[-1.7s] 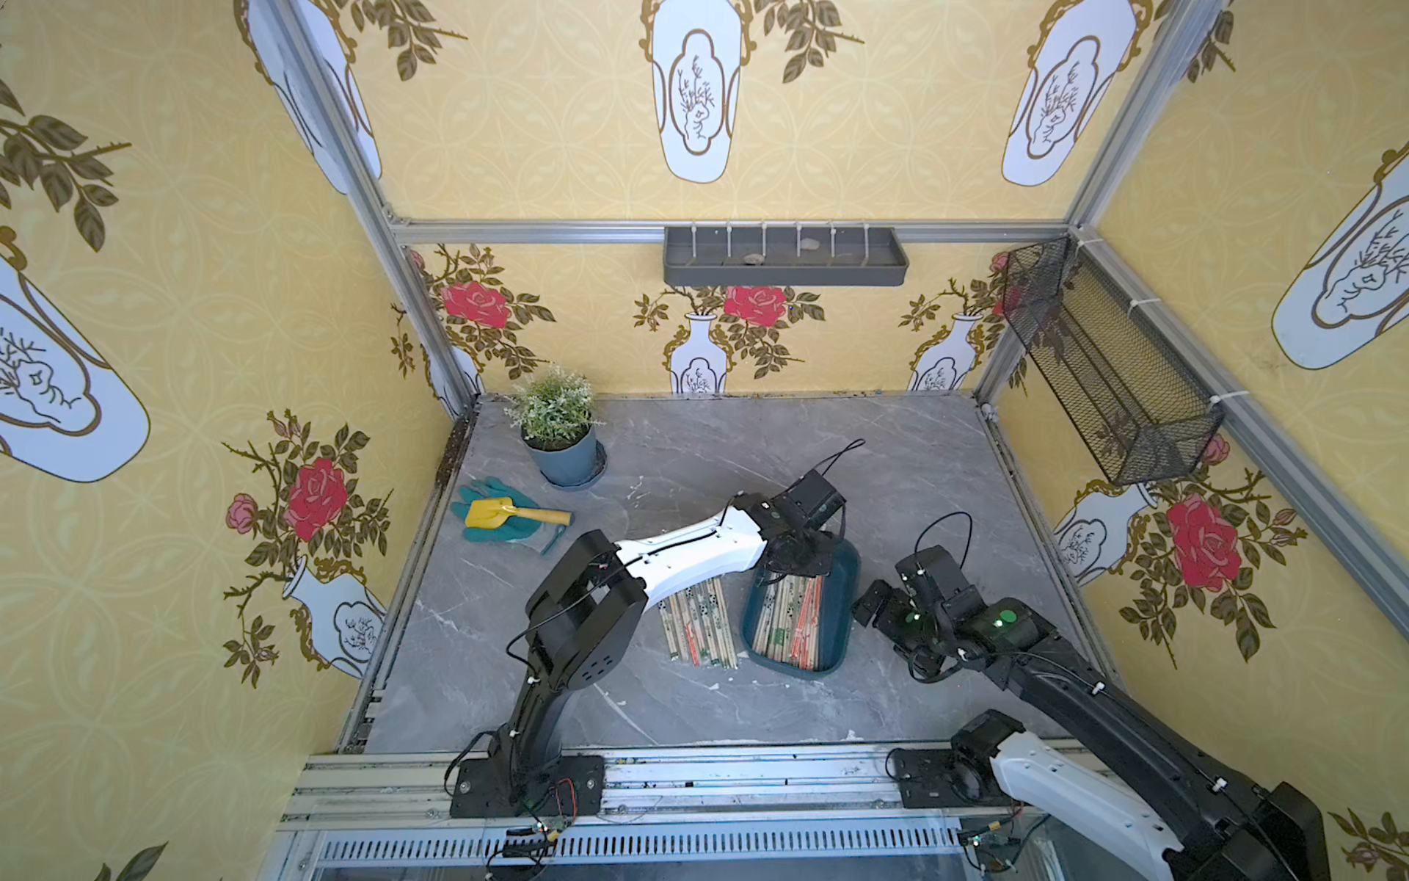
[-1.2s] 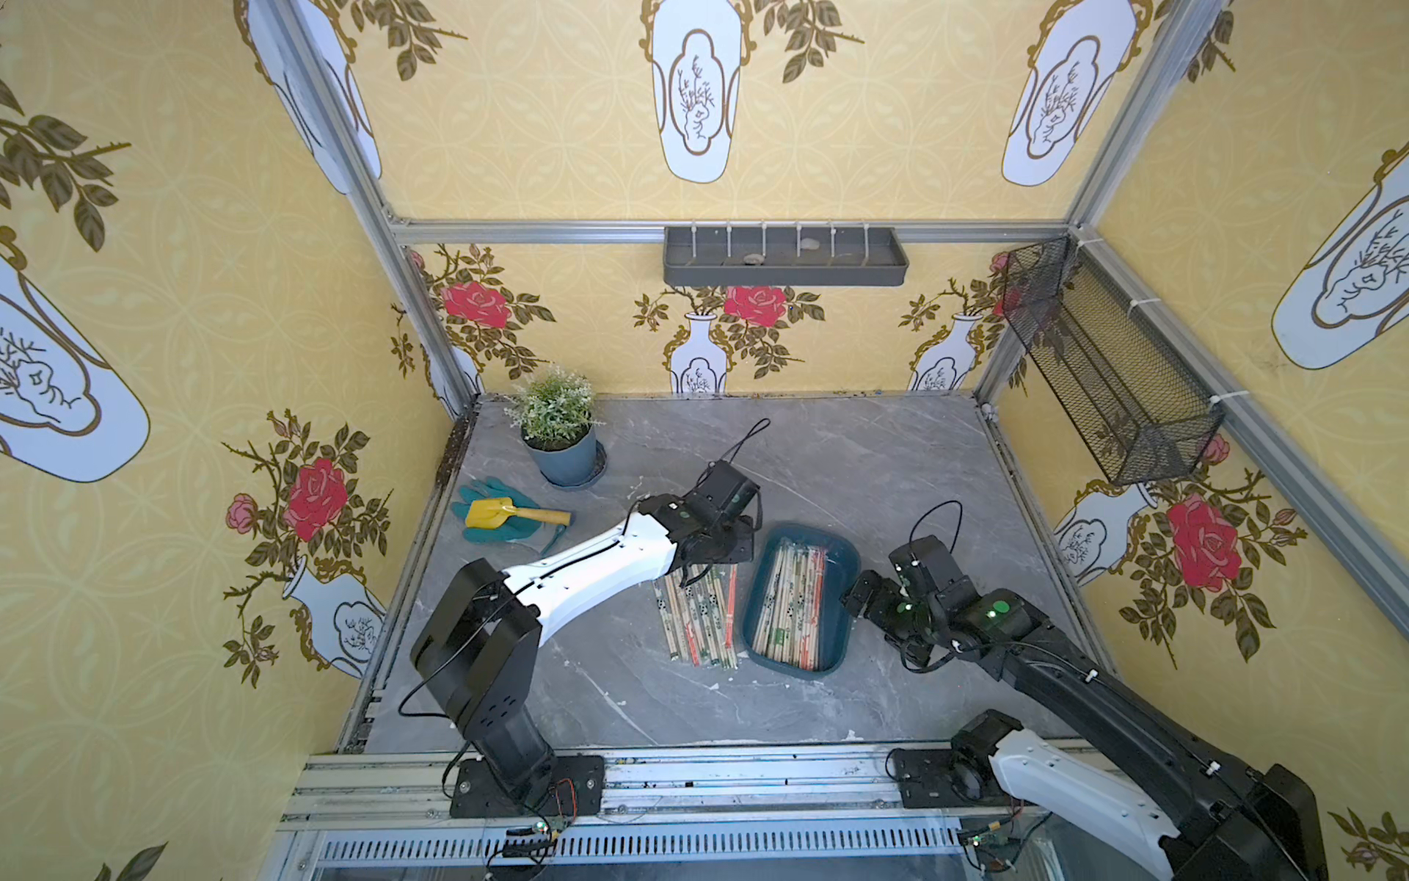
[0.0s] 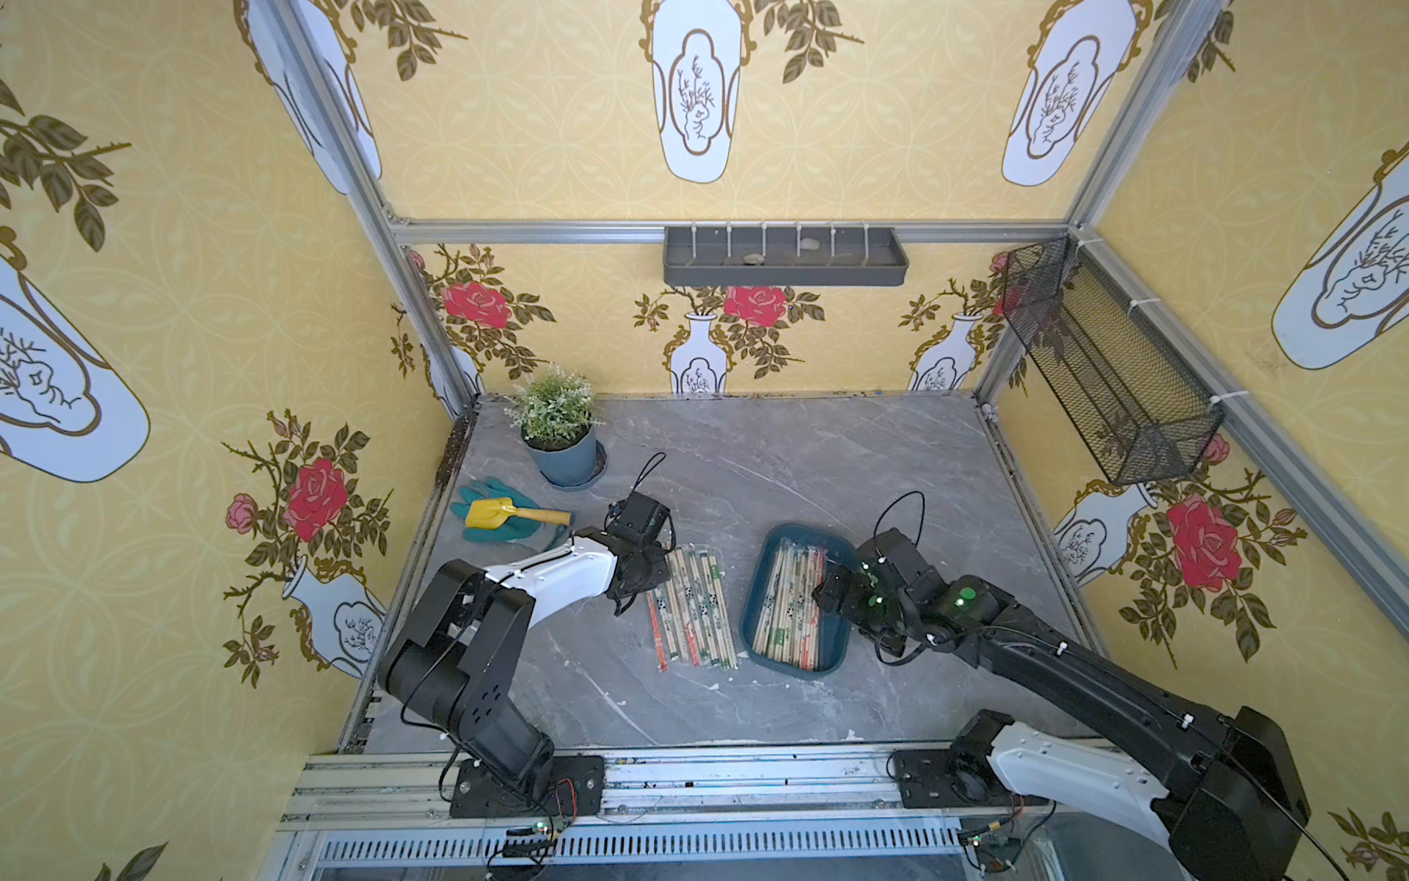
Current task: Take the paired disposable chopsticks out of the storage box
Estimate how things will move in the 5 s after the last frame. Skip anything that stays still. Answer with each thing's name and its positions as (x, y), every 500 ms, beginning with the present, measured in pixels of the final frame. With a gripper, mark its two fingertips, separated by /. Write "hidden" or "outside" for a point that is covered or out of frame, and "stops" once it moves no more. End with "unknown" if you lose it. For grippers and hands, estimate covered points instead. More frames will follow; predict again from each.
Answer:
robot's left gripper: (646, 576)/(648, 575) (641, 572)/(657, 567) (647, 554)/(669, 547) (734, 540)/(759, 540) (769, 558)/(793, 562) (767, 569)/(788, 574) (764, 570)/(782, 574) (757, 563)/(774, 568) (758, 572)/(770, 576) (766, 568)/(767, 569) (771, 553)/(772, 553)
robot's right gripper: (815, 593)/(862, 625) (816, 593)/(863, 625) (816, 596)/(863, 628) (827, 600)/(873, 633) (835, 605)/(881, 639) stops

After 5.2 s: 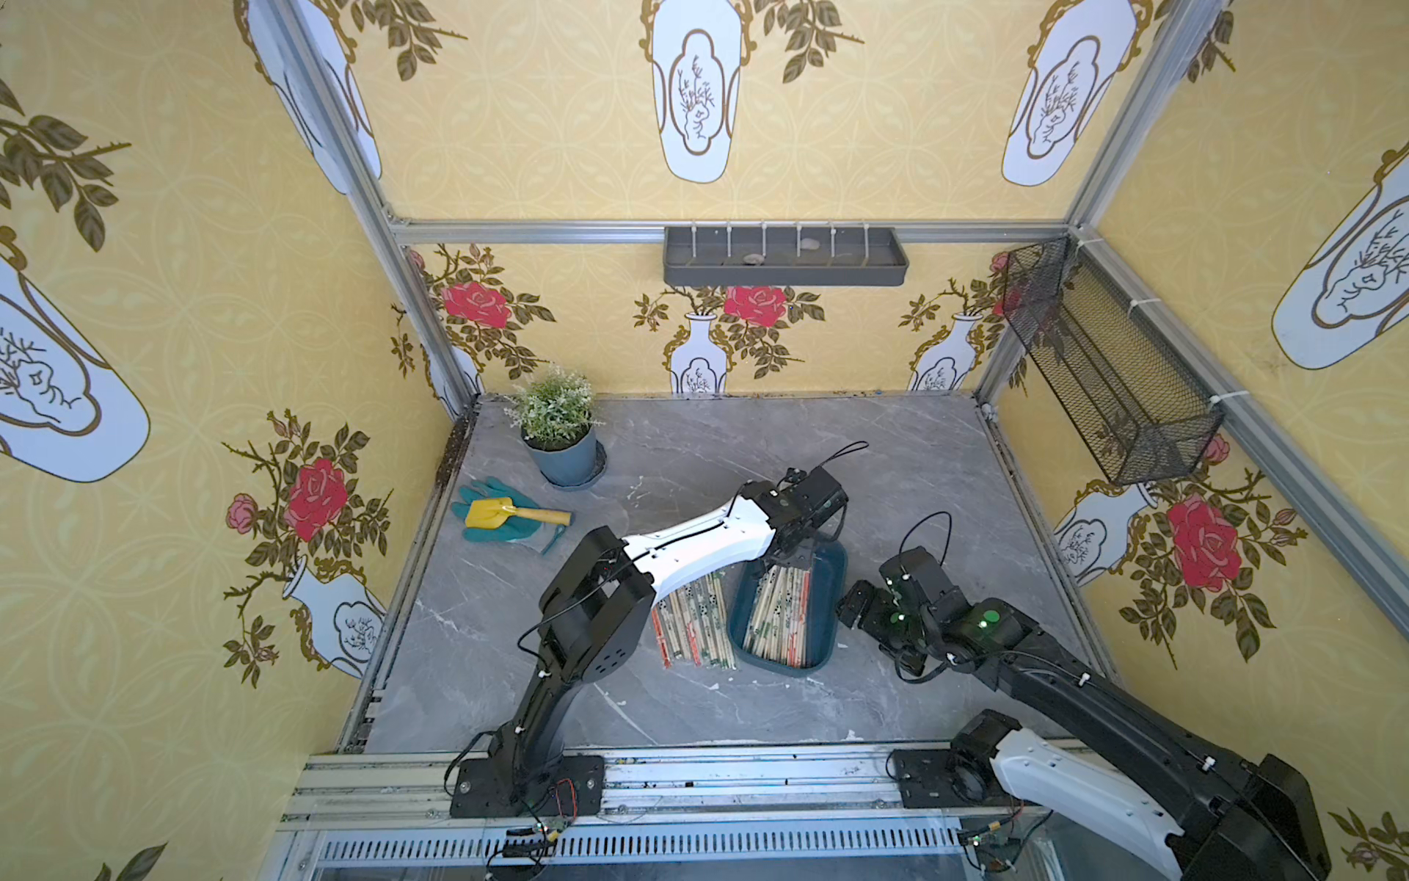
pale wrapped chopstick pair: (773, 595) (757, 590) (680, 590) (644, 604) (654, 595) (721, 545) (780, 558) (793, 564) (800, 571) stops
robot's left gripper: (779, 549)/(781, 549) (770, 546)/(771, 546) (700, 534)/(702, 534) (632, 573)/(633, 573) (634, 576)/(636, 575) (744, 517)/(745, 517) (790, 544)/(795, 544) (785, 546)/(808, 546) (787, 557)/(803, 558) (789, 564)/(798, 565) (793, 553)/(796, 553)
robot's right gripper: (837, 608)/(882, 642) (836, 607)/(882, 642) (828, 598)/(873, 630) (806, 591)/(853, 620) (804, 594)/(851, 622) (833, 588)/(877, 622) (840, 596)/(884, 631) stops

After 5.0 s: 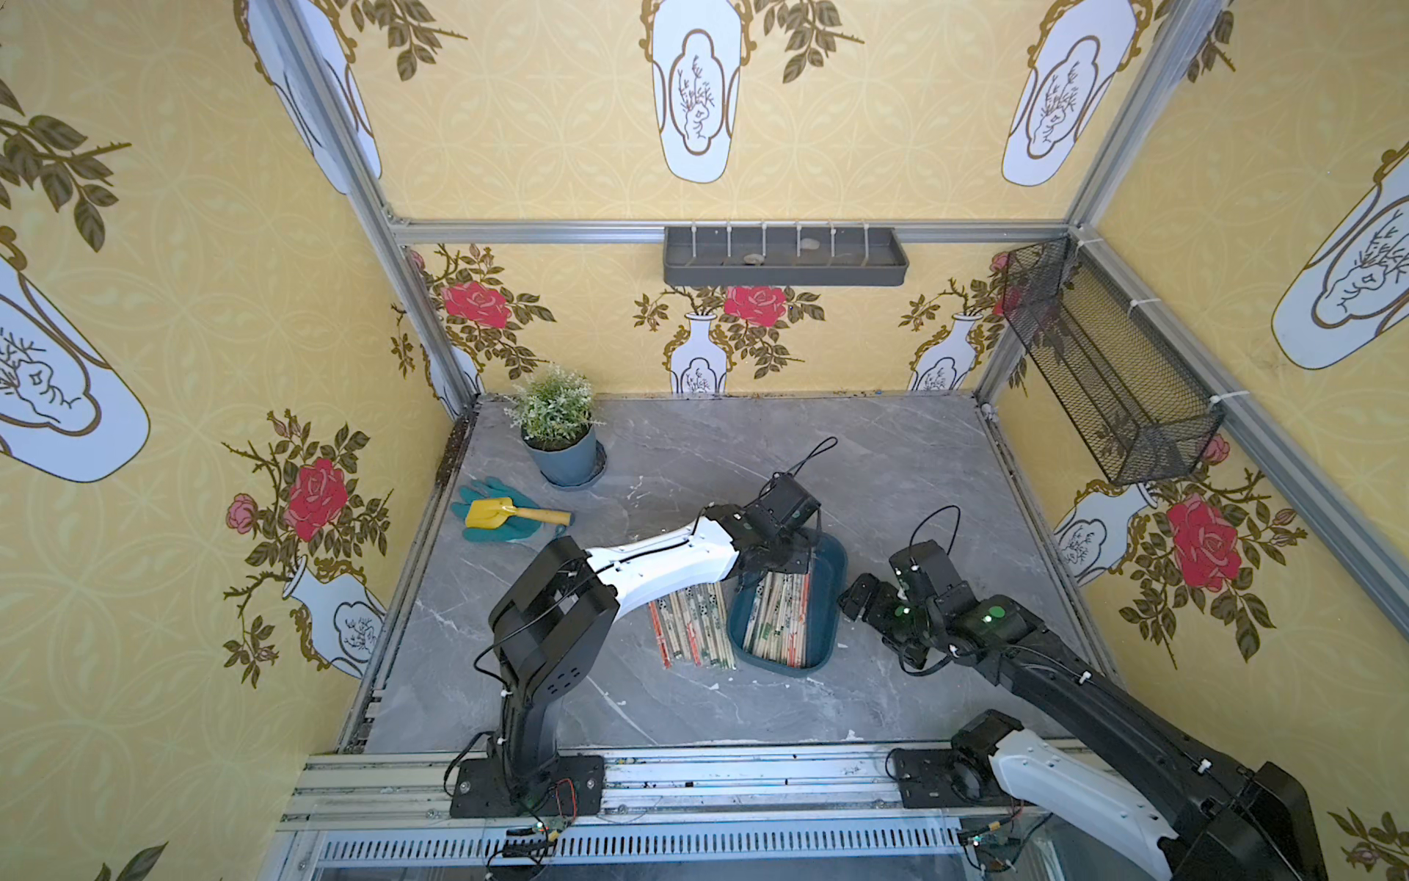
pale wrapped chopstick pair: (775, 603) (775, 603) (775, 603) (771, 597) (718, 601) (665, 606) (645, 607) stops
robot's left gripper: (793, 553)/(796, 553) (789, 557)/(806, 559) (783, 568)/(798, 570) (786, 551)/(789, 551) (690, 549)/(692, 548) (627, 590)/(630, 589) (641, 591)/(645, 590) (634, 589)/(651, 581) (687, 550)/(708, 545) (786, 554)/(808, 555) (803, 568)/(825, 570)
robot's right gripper: (839, 600)/(883, 635) (838, 601)/(882, 636) (837, 602)/(882, 637) (832, 595)/(876, 627) (772, 595)/(824, 610) (759, 596)/(811, 608) (760, 594)/(813, 606) (764, 597)/(816, 610) (800, 592)/(849, 615) (828, 603)/(875, 632) (832, 609)/(879, 639)

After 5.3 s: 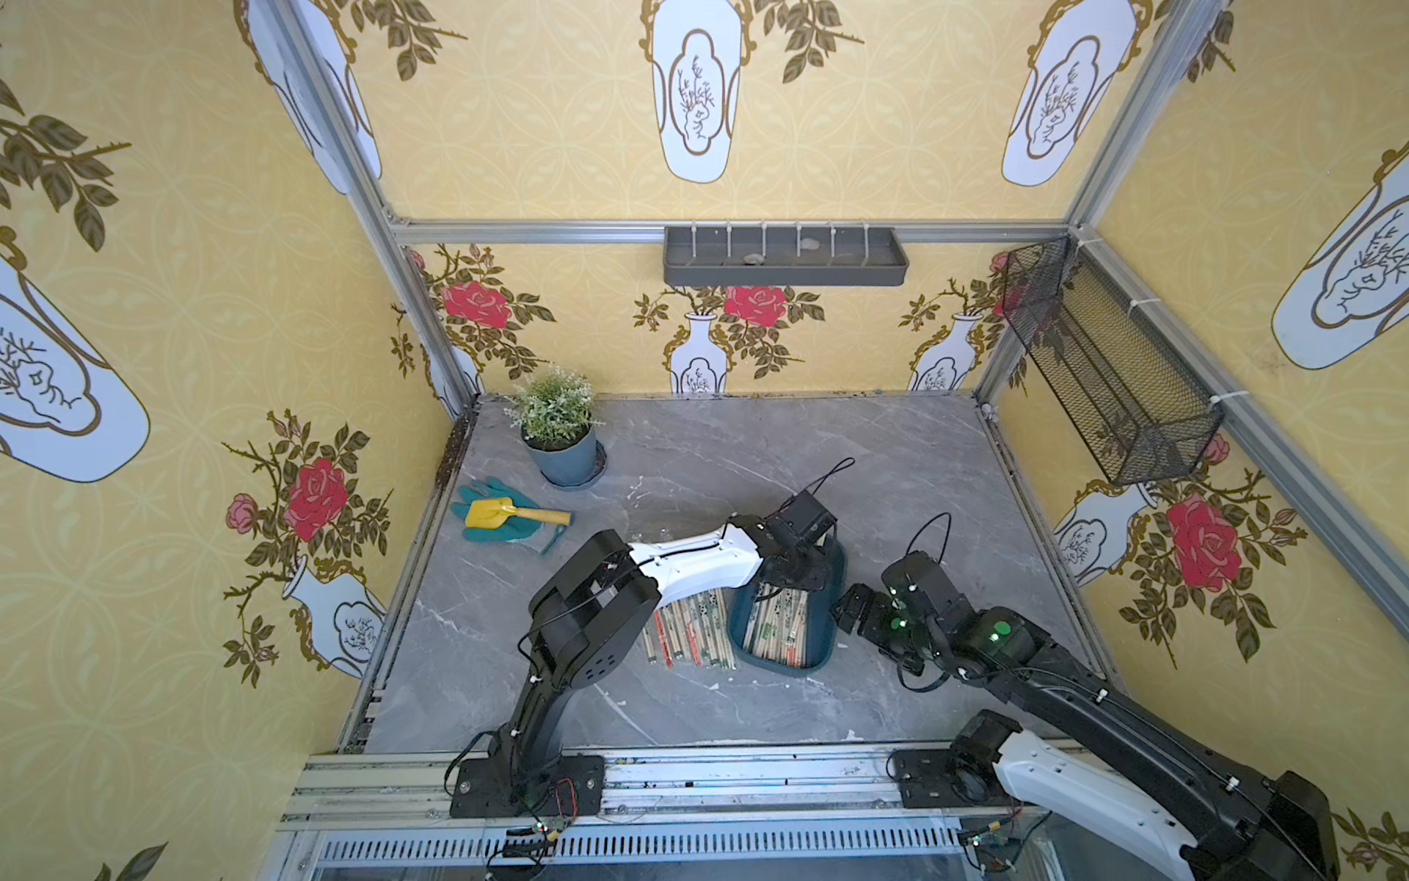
pale wrapped chopstick pair: (782, 603) (777, 599) (713, 595) (656, 601) (634, 608) stops
robot's left gripper: (808, 574)/(818, 575) (803, 556)/(805, 556) (728, 547)/(730, 547) (662, 564)/(664, 564) (625, 593)/(628, 592) (624, 596)/(627, 595) (627, 594)/(634, 591) (621, 590)/(639, 582) (626, 565)/(648, 556) (642, 563)/(666, 556) (632, 570)/(656, 563)
robot's right gripper: (832, 609)/(879, 639) (829, 605)/(875, 635) (812, 602)/(859, 630) (786, 594)/(835, 616) (768, 590)/(819, 606) (769, 591)/(820, 607) (773, 594)/(824, 610) (772, 594)/(824, 610) (782, 597)/(832, 616) (792, 596)/(841, 619) (786, 587)/(835, 608)

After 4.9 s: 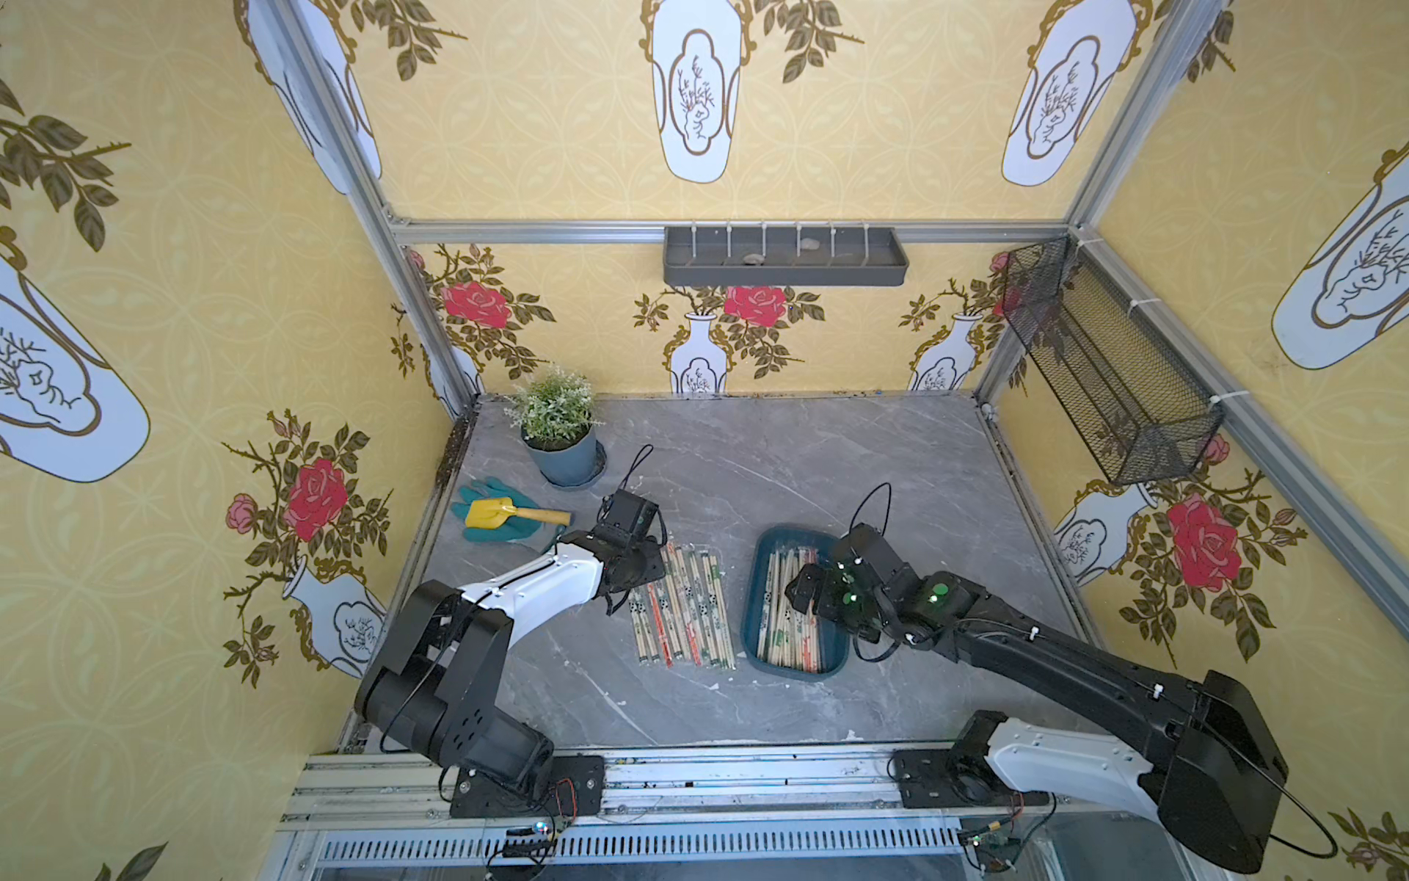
robot's left gripper: (633, 570)/(657, 563) (627, 579)/(650, 571) (629, 551)/(653, 542) (689, 533)/(714, 529) (762, 543)/(787, 544) (784, 557)/(804, 559) (787, 567)/(802, 569) (786, 576)/(799, 578) (790, 577)/(797, 578) (798, 564)/(800, 564) (797, 549)/(798, 549)
robot's right gripper: (788, 590)/(836, 612) (783, 585)/(831, 605) (779, 577)/(827, 597) (802, 572)/(848, 597) (823, 596)/(868, 626) (827, 603)/(871, 635) stops

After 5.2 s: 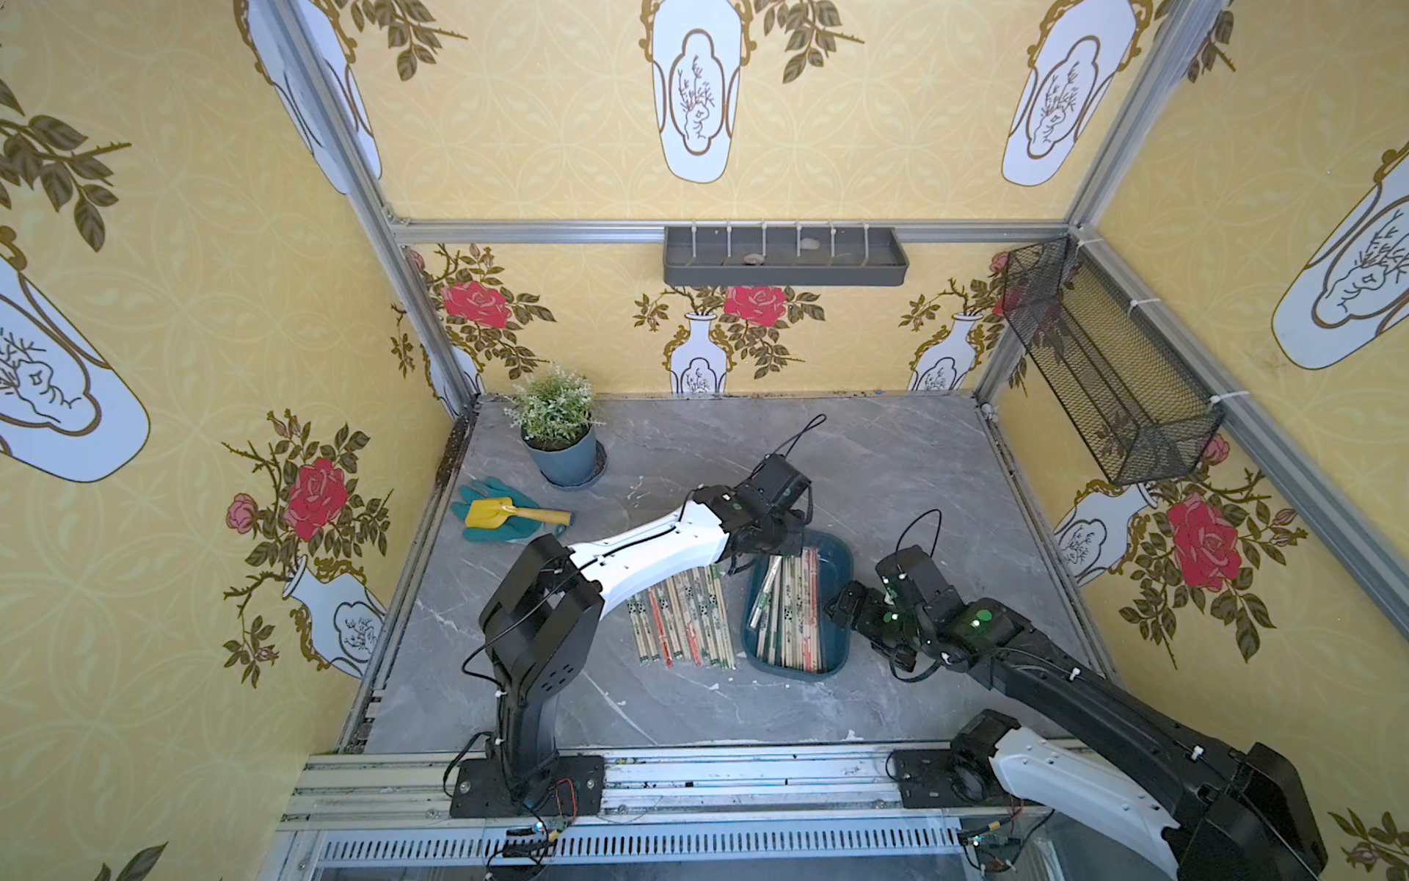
white and green wrapped chopstick pair: (768, 573) (737, 557) (662, 576) (617, 614) stops
robot's left gripper: (788, 536)/(789, 536) (760, 506)/(762, 506) (673, 531)/(674, 531) (613, 575)/(614, 574) (605, 573)/(605, 572) (612, 576)/(615, 573) (607, 563)/(626, 545) (663, 538)/(689, 526) (734, 547)/(761, 541) (777, 560)/(804, 557) (770, 528)/(800, 527)
robot's right gripper: (826, 608)/(871, 639) (823, 602)/(868, 633) (793, 591)/(839, 615) (763, 593)/(812, 609) (766, 591)/(814, 607) (771, 594)/(820, 610) (776, 591)/(825, 609) (815, 578)/(863, 603) (839, 594)/(886, 623) stops

